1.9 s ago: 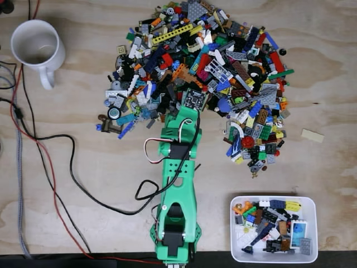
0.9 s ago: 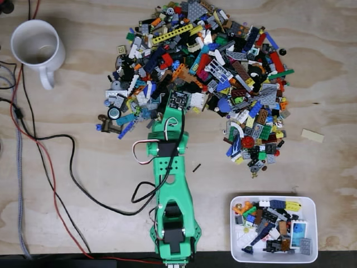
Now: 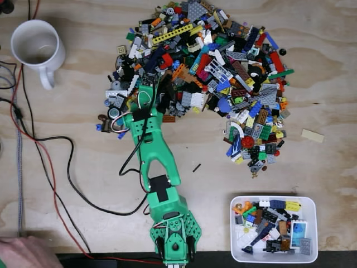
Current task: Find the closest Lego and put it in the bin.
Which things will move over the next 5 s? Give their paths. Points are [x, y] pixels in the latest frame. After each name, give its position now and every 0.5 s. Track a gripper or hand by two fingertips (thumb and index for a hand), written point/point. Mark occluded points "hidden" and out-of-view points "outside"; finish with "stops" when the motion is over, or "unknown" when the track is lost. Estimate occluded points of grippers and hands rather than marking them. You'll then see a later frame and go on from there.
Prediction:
human hand: [7, 262]/[0, 241] [2, 260]/[0, 237] [2, 267]/[0, 251] [2, 260]/[0, 236] [1, 254]/[0, 229] outside outside [18, 258]/[12, 266] outside outside outside
gripper: [154, 126]/[145, 123] [146, 122]/[141, 121] [144, 125]/[142, 125] [146, 124]/[135, 122] [142, 121]/[137, 120] [144, 120]/[144, 120] [185, 124]/[181, 122] [165, 142]/[154, 132] [184, 144]/[184, 130] [174, 153]/[173, 139] [164, 154]/[160, 142]

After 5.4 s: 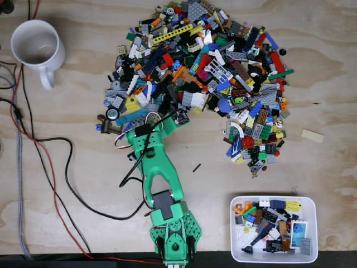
gripper: [158, 154]/[157, 154] [154, 170]/[144, 161] [148, 182]/[134, 184] [158, 170]/[143, 173] [151, 170]/[137, 174] [150, 169]/[142, 172] [166, 152]/[160, 152] [161, 155]/[149, 148] [172, 161]/[166, 150] [164, 168]/[158, 157] [160, 167]/[157, 162]

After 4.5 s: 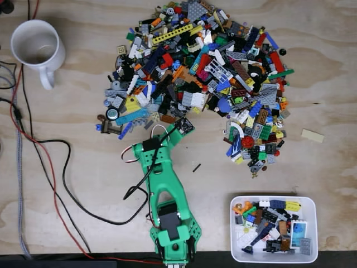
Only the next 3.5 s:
gripper: [164, 168]/[158, 157] [160, 167]/[157, 162] [165, 163]/[164, 162] [176, 160]/[176, 158] [229, 159]/[229, 157] [267, 205]/[268, 203] [276, 220]/[284, 204] [234, 136]/[232, 135]

